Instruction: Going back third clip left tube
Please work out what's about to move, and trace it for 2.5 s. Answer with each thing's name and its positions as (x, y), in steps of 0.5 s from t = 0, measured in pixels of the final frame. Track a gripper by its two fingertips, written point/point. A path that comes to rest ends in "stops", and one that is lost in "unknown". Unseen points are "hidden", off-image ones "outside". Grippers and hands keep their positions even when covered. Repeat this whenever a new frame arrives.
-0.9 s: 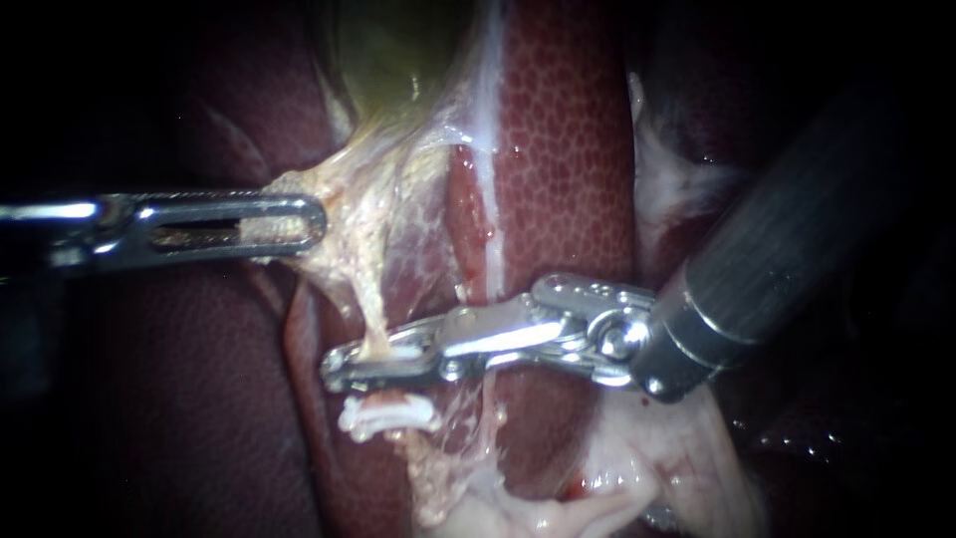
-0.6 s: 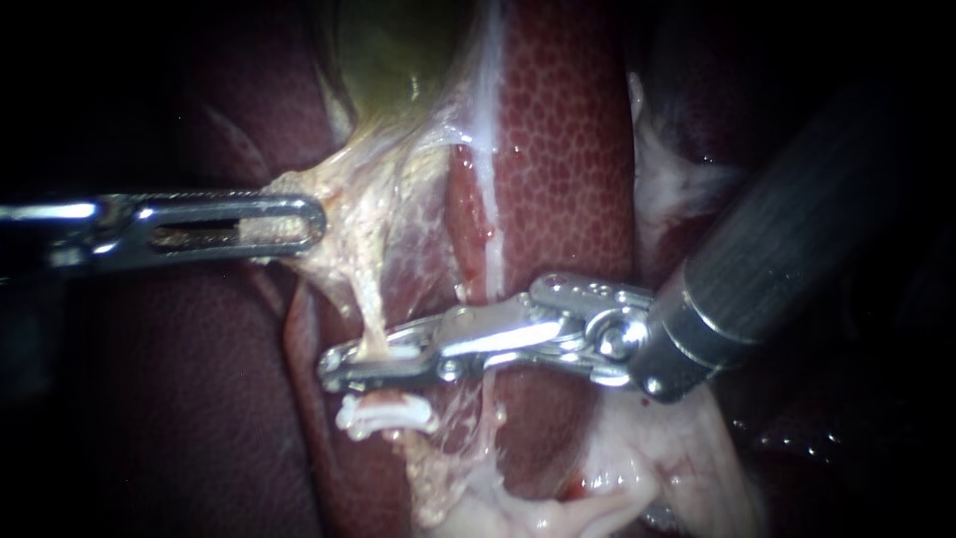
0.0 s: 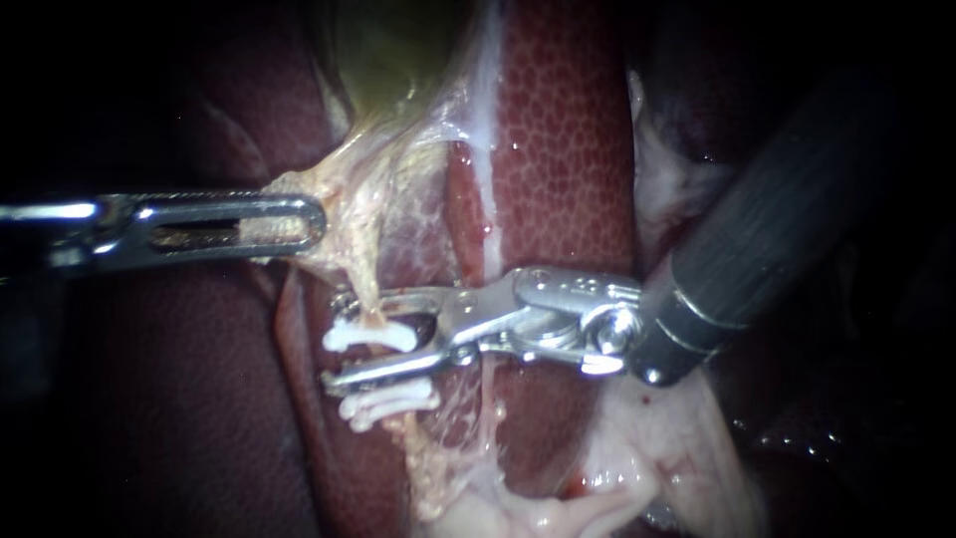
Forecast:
white surgical clip: (369, 336) (372, 348) (372, 348) (389, 346) (408, 343) (423, 339)
pale cystic duct: (369, 308) (372, 317) (372, 317) (388, 316) (407, 314) (421, 311)
left gripper: (326, 221)/(318, 211) (321, 224)/(314, 214) (321, 224)/(314, 214) (336, 230)/(329, 219) (369, 235)/(361, 224) (405, 238)/(396, 227)
right gripper: (335, 303)/(327, 386) (420, 269)/(420, 359) (524, 276)/(530, 374) (553, 266)/(562, 365) (570, 261)/(580, 361) (569, 263)/(580, 363)

